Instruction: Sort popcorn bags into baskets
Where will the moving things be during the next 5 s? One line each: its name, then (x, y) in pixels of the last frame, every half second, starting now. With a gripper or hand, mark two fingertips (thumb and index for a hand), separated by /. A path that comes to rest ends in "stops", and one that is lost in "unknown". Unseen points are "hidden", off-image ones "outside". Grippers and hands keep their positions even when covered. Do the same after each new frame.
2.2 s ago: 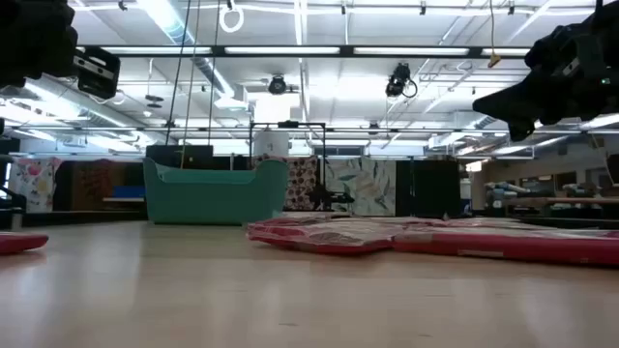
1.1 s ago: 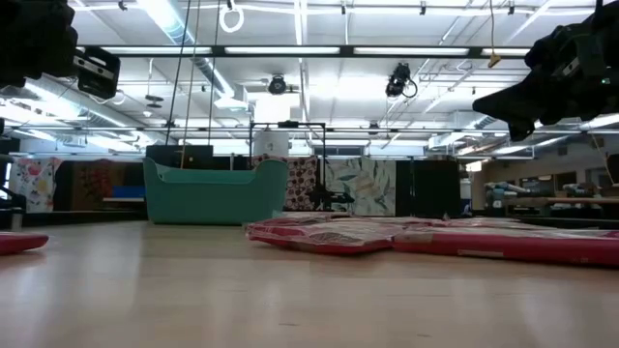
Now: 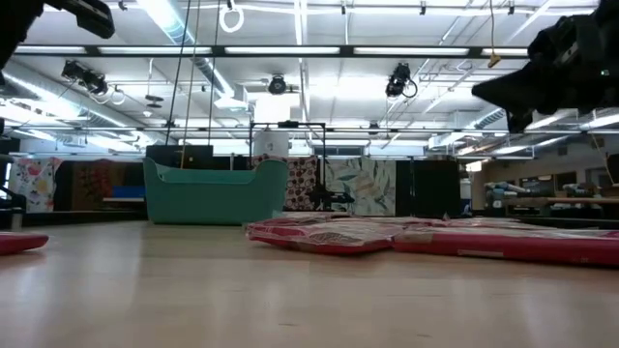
robot's left gripper: outside (144, 6)/(141, 0) (180, 40)/(179, 35) (223, 58)/(223, 47) (245, 116)/(247, 108) (273, 134)/(276, 129) (285, 149)/(288, 145) (281, 185)/(283, 187) (308, 190)/(308, 201) (310, 193)/(309, 212) (304, 208)/(302, 228)
robot's right gripper: (471, 88)/(470, 90) (472, 61)/(471, 64) (471, 53)/(470, 56) (464, 56)/(462, 59) (458, 60)/(457, 63) (454, 63)/(452, 66) (445, 69)/(444, 72) (418, 93)/(418, 95) (407, 97)/(406, 98) (407, 99)/(406, 100) (406, 90)/(406, 91)

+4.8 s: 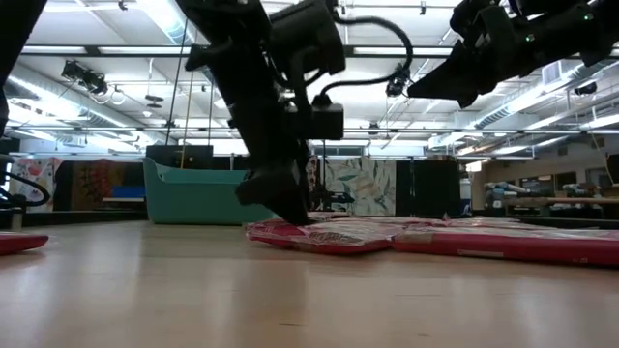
red popcorn bag: (300, 227) (298, 227) (292, 219) (282, 198) (273, 166) (263, 142) (237, 115) (222, 99) (192, 138) hidden hidden
robot's left gripper: (308, 210)/(306, 230) (298, 218)/(295, 237) (289, 228)/(288, 232) (292, 174)/(292, 175) (276, 101)/(276, 101) (263, 85)/(263, 85) (236, 70)/(236, 70) (218, 63)/(218, 62) (197, 105)/(197, 105) (195, 135)/(195, 135) (200, 153)/(201, 153)
robot's right gripper: (406, 94)/(406, 95) (406, 88)/(406, 89) (406, 88)/(406, 89) (406, 88)/(406, 89) (406, 87)/(406, 88) (407, 88)/(406, 89) (405, 85)/(405, 86) (405, 82)/(405, 84) (403, 72)/(402, 74) stops

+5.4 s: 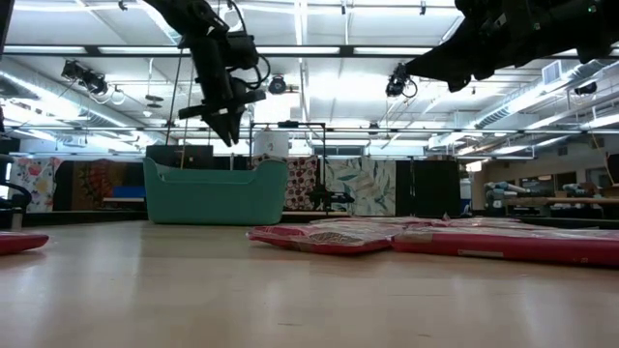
red popcorn bag: (325, 238) (325, 238) (325, 238) (325, 238) (325, 238) (325, 238) (325, 238) (308, 210) (288, 176) (267, 141) (254, 137)
robot's left gripper: (231, 147)/(238, 145) (264, 133)/(268, 129) (288, 115)/(290, 109) (256, 94)/(251, 83) (248, 140)/(233, 135) (274, 189)/(252, 204) (275, 224)/(249, 250) (268, 238)/(255, 251) (254, 205)/(254, 205) (257, 75)/(256, 75) (234, 72)/(234, 72)

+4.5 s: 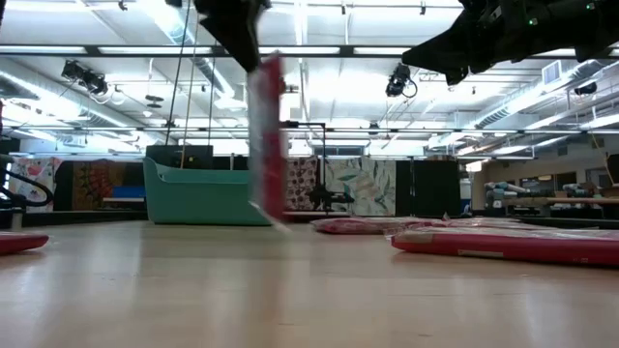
red popcorn bag: (267, 141) (254, 137) (242, 132) (252, 133) (257, 161) (239, 179) hidden hidden hidden hidden hidden
robot's left gripper: (257, 75)/(256, 75) (234, 72)/(234, 72) (225, 90)/(225, 90) (251, 93)/(251, 93) (266, 129)/(266, 129) (226, 156)/(225, 156) (216, 141)/(207, 148) (259, 113)/(258, 114) (292, 118)/(289, 116) (302, 142)/(299, 142) (293, 132)/(289, 131)
robot's right gripper: (401, 59)/(400, 61) (401, 59)/(400, 60) (400, 57)/(400, 59) (400, 56)/(400, 57) (402, 58)/(401, 60) (403, 59)/(402, 60) (403, 58)/(402, 60) (404, 63)/(403, 64) (404, 73)/(404, 75) (399, 87)/(399, 88) (382, 115)/(382, 116)

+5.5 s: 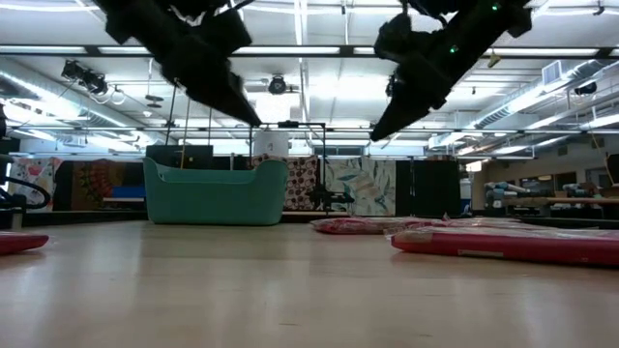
red popcorn bag: (362, 225) (362, 225) (362, 225) (360, 225) (348, 190) (304, 141) (235, 110) (205, 102) (193, 113) (206, 121) (214, 136)
hand on the right: outside outside outside outside outside outside (82, 210)/(89, 214) outside (66, 212)/(73, 217) outside outside
robot's left gripper: (263, 122)/(259, 119) (240, 139)/(236, 133) (216, 122)/(213, 116) (229, 105)/(228, 97) (235, 81)/(234, 73) (225, 18)/(220, 5) (202, 24)/(194, 13) (194, 38)/(188, 23) (191, 33)/(184, 15) (193, 31)/(187, 14) (195, 33)/(190, 18)
robot's right gripper: (371, 142)/(372, 142) (350, 195)/(348, 189) (333, 234)/(328, 222) (333, 234)/(333, 234) (328, 149)/(328, 149) (284, 70)/(284, 70) (222, 46)/(222, 46) (203, 39)/(203, 39) (199, 64)/(199, 64) (209, 75)/(209, 75) (212, 98)/(212, 98)

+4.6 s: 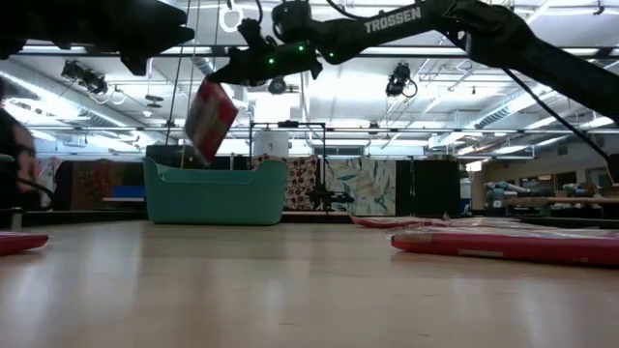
red popcorn bag: (210, 122) (215, 140) (202, 160) (207, 169) hidden hidden hidden hidden hidden hidden hidden
robot's left gripper: (194, 33)/(189, 17) (195, 33)/(190, 17) (195, 31)/(190, 15) (195, 33)/(190, 17) (195, 40)/(192, 26) (192, 56)/(195, 50) (190, 54)/(194, 49) (190, 55)/(194, 50) (190, 53)/(194, 48) (190, 45)/(195, 40) (192, 43)/(197, 39)
robot's right gripper: (208, 77)/(208, 77) (212, 95)/(212, 95) (205, 124)/(205, 124) (234, 153)/(235, 153) (260, 160)/(263, 159) (286, 133)/(293, 133) (334, 178)/(340, 176) (350, 200)/(355, 197) (348, 200)/(355, 197) (346, 215)/(353, 211) (353, 219)/(358, 217)

